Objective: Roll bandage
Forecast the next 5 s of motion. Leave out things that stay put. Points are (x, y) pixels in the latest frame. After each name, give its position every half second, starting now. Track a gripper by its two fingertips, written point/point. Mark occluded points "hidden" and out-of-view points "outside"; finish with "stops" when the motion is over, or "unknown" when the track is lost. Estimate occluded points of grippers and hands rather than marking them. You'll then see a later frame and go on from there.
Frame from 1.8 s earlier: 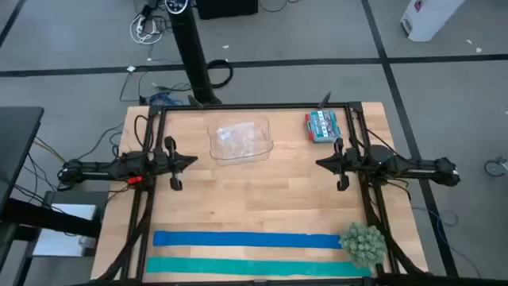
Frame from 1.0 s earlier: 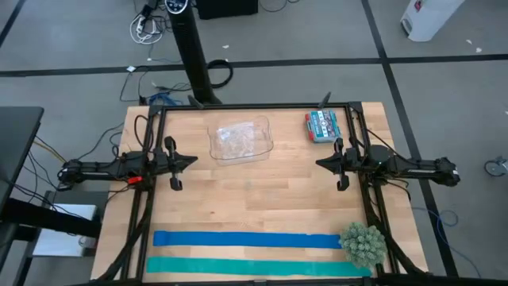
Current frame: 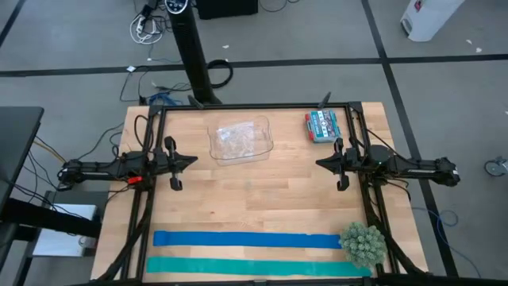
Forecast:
robot's left gripper: (198, 159)/(198, 160) (198, 159)/(198, 160) (198, 159)/(198, 159) (197, 158)/(197, 159) (190, 151)/(190, 151) (188, 149)/(188, 149) (185, 141)/(185, 141) (167, 127)/(167, 127) (177, 124)/(177, 125) (186, 159)/(185, 160) (185, 193)/(185, 193)
robot's right gripper: (316, 162)/(316, 162) (316, 162)/(316, 162) (316, 162)/(316, 162) (316, 162)/(316, 162) (317, 161)/(317, 161) (333, 139)/(333, 139) (334, 127)/(334, 127) (304, 122)/(304, 122) (278, 131)/(278, 131) (258, 162)/(258, 162) (253, 182)/(253, 182)

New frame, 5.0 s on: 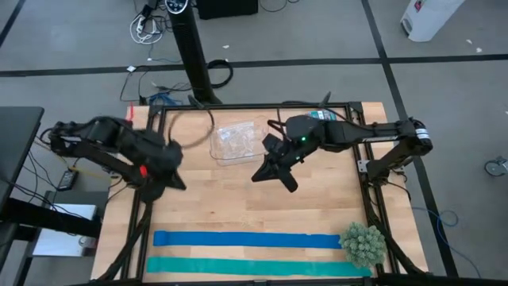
robot's left gripper: (185, 193)/(185, 193) (168, 229)/(168, 229) (163, 253)/(163, 253) (155, 252)/(155, 252) (155, 249)/(155, 249) (171, 236)/(171, 236) (157, 251)/(157, 251) (155, 249)/(155, 249) (167, 238)/(167, 238) (194, 220)/(194, 221) (175, 220)/(175, 221)
robot's right gripper: (253, 182)/(253, 182) (254, 187)/(254, 187) (255, 187)/(255, 187) (258, 189)/(258, 189) stops

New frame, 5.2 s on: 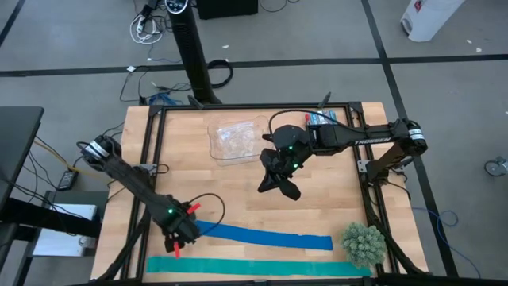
blue bandage: (254, 235) (253, 234) (256, 231) (254, 231) (258, 228) (259, 226) (257, 224) stops
robot's left gripper: (167, 229)/(167, 229) (174, 228)/(174, 229) (208, 199)/(208, 200) (171, 196)/(171, 196) (198, 194)/(199, 194) (213, 195)/(213, 195) (202, 188)/(202, 188) (190, 179)/(190, 180) (190, 179)/(191, 179) (187, 200)/(187, 200) (178, 214)/(178, 214)
robot's right gripper: (260, 192)/(259, 192) (261, 191)/(261, 191) (260, 187)/(260, 187) (260, 189)/(260, 189) (261, 191)/(261, 191) (265, 179)/(265, 179) (265, 177)/(264, 177) (237, 185)/(237, 185) (215, 198)/(214, 193) (209, 205)/(205, 192) (209, 202)/(205, 187)

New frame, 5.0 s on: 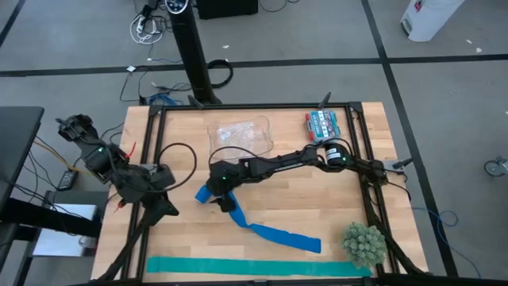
blue bandage: (256, 222) (256, 222) (256, 222) (264, 224) (273, 222) (280, 221) stops
robot's left gripper: (178, 214)/(178, 214) (178, 214)/(178, 215) (178, 214)/(178, 214) (188, 209)/(188, 210) (202, 205)/(202, 206) (206, 203)/(207, 203) stops
robot's right gripper: (209, 202)/(205, 187) (215, 198)/(213, 186) (226, 198)/(225, 193) (246, 196)/(246, 196) (274, 193)/(274, 193) (285, 192)/(285, 190) (265, 198)/(264, 190) (253, 202)/(253, 190) (251, 202)/(253, 191) (254, 208)/(255, 197) (254, 209)/(254, 198)

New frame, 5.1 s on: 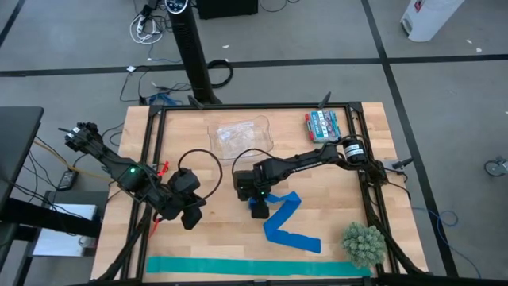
blue bandage: (283, 221) (283, 223) (283, 223) (283, 223) (283, 223) (283, 223) (279, 217) (281, 180) (274, 160) (267, 139) (262, 123)
robot's left gripper: (206, 202)/(206, 203) (205, 201)/(205, 203) (205, 201)/(205, 203) (204, 203)/(205, 204) (204, 203)/(205, 204) (204, 203)/(205, 204) (219, 164)/(220, 165) (234, 119)/(234, 120) (248, 108)/(249, 115) (257, 113)/(258, 122) (259, 118)/(258, 126)
robot's right gripper: (255, 211)/(254, 200) (257, 216)/(255, 207) (259, 218)/(256, 209) (253, 211)/(251, 203) (258, 211)/(255, 203) (255, 206)/(255, 205) (248, 176)/(248, 176) (256, 116)/(256, 116) (258, 89)/(258, 89) (250, 85)/(250, 85) (253, 83)/(253, 83)

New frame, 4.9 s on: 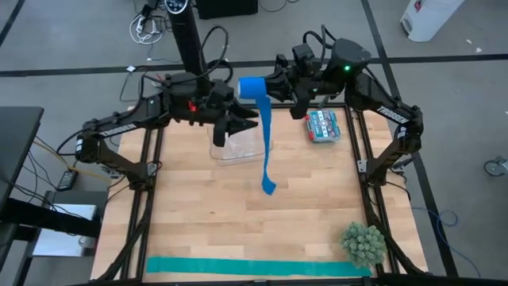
blue bandage: (262, 123) (262, 120) (260, 116) (259, 108) (263, 108) (260, 121) (260, 120) (261, 120) (261, 126) (262, 131) (263, 135)
robot's left gripper: (259, 117)/(258, 125) (258, 111)/(258, 119) (258, 119)/(255, 128) (259, 113)/(259, 117) (254, 132)/(254, 132) (249, 150)/(249, 151) (249, 154)/(249, 154) (249, 156)/(249, 156) (251, 148)/(251, 148) (250, 134)/(250, 134) (251, 117)/(251, 117)
robot's right gripper: (253, 84)/(253, 84) (255, 83)/(255, 83) (256, 74)/(256, 74) (255, 70)/(255, 70) (268, 62)/(268, 62) (277, 57)/(277, 57) (285, 57)/(285, 57) (282, 49)/(282, 49) (278, 56)/(278, 56) (279, 72)/(279, 72) (283, 108)/(283, 108)

